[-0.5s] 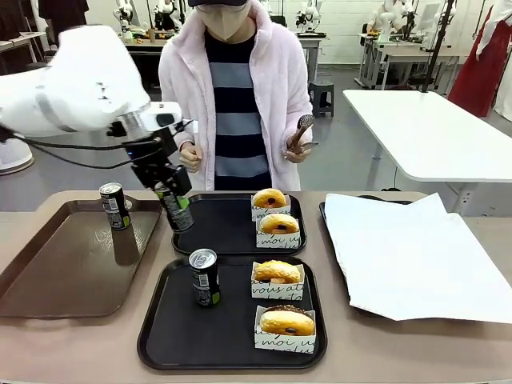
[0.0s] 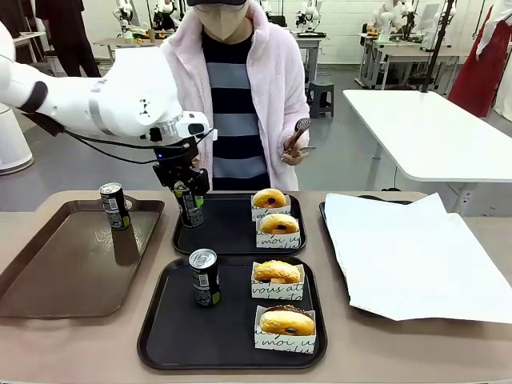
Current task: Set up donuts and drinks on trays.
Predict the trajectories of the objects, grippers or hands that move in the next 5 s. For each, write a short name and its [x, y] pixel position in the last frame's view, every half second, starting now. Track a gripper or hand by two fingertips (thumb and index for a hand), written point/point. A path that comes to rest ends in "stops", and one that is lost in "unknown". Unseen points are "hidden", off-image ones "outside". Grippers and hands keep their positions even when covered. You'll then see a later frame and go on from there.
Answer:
black and green drink can: [190, 206] [195, 209] [201, 212] stops
metal serving tongs: [298, 140] [306, 142] [314, 143] stops
human hand on the right: [286, 148]/[284, 156] [293, 149]/[290, 157] [300, 150]/[297, 158] stops
robot's left gripper: [200, 206]/[183, 201] [210, 212]/[194, 207] [215, 211]/[193, 204] [221, 207]/[195, 198] [220, 198]/[191, 188] [210, 189]/[180, 179] [213, 193]/[183, 183] [208, 191]/[178, 181] [114, 203]/[77, 194] [95, 206]/[55, 199] [98, 196]/[63, 200]

